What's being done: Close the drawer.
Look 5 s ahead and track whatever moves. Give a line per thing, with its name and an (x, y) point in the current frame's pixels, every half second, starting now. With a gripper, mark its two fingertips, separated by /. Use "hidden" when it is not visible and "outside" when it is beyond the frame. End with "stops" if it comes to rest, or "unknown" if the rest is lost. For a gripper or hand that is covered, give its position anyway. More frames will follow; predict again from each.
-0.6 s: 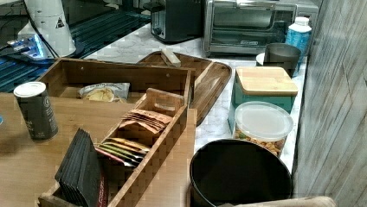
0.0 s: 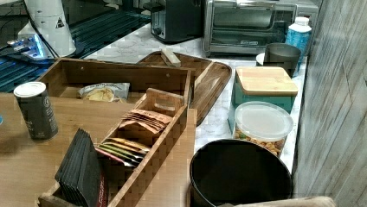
wooden drawer: (116, 86) (116, 86) (116, 86) (116, 86) (116, 86) (116, 86) (115, 89) (112, 99) (107, 112) hidden hidden
black robot gripper: outside outside (178, 23)/(182, 22) (169, 31)/(173, 31) (154, 45)/(157, 45) (138, 59)/(141, 60) (128, 69)/(130, 71) (126, 79)/(129, 81) (126, 91)/(129, 93) (118, 103)/(121, 106) (116, 106)/(120, 109)

